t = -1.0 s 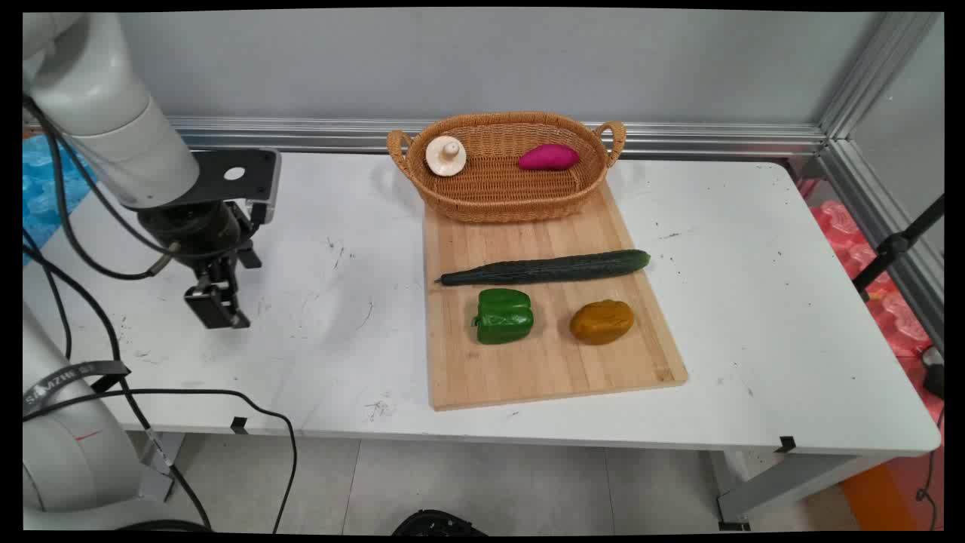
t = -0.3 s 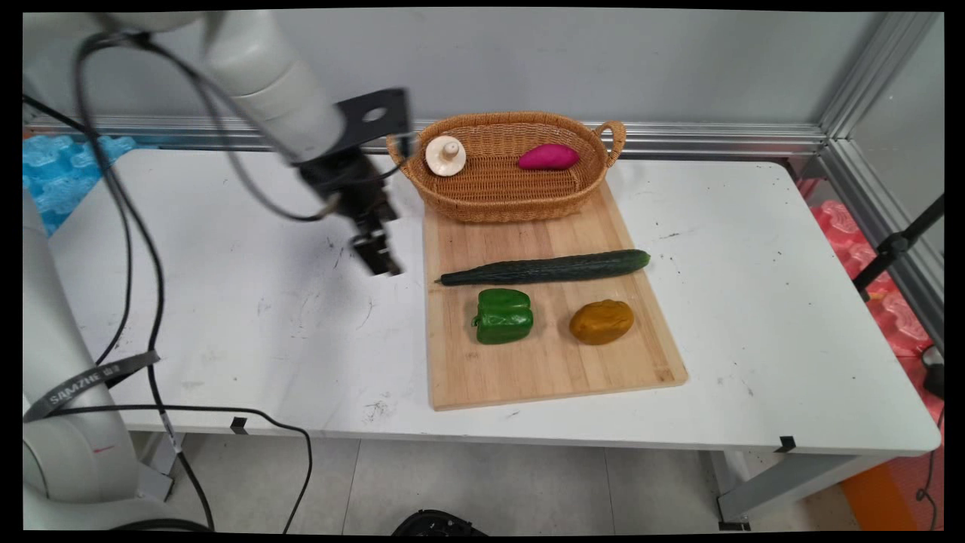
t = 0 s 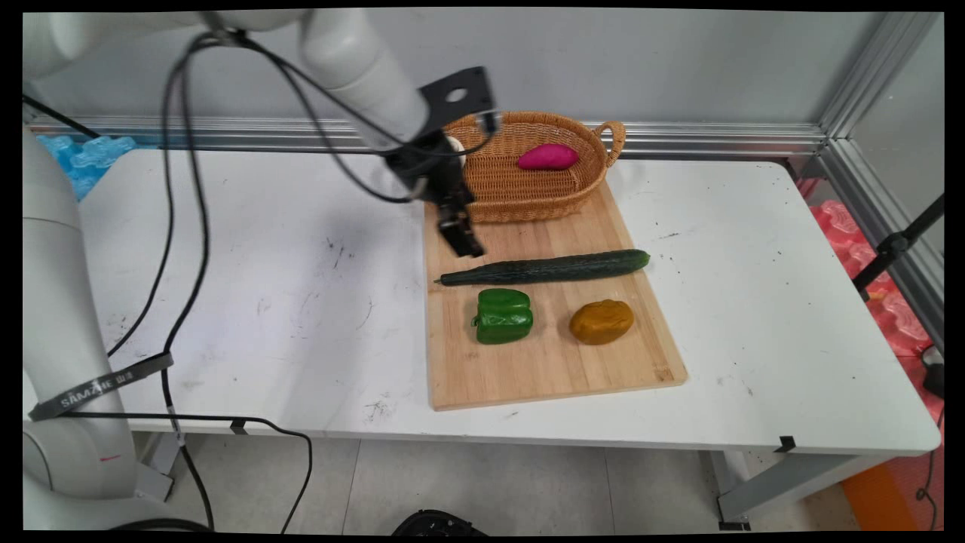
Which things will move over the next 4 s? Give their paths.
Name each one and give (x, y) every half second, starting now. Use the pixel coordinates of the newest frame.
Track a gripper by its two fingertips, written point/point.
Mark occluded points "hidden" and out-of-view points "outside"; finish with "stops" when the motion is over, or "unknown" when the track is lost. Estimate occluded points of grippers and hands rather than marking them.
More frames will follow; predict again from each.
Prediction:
dark green cucumber: (549, 268) (549, 268) (549, 268) (562, 255) (575, 242) (587, 225) (588, 162) (551, 127) (536, 127)
black robot gripper: (470, 252)/(464, 201) (544, 258)/(534, 210) (565, 275)/(556, 232) (579, 262)/(571, 228) (593, 250)/(585, 223) (607, 234)/(599, 214) (608, 169)/(601, 152) (571, 131)/(563, 116) (557, 126)/(548, 111)

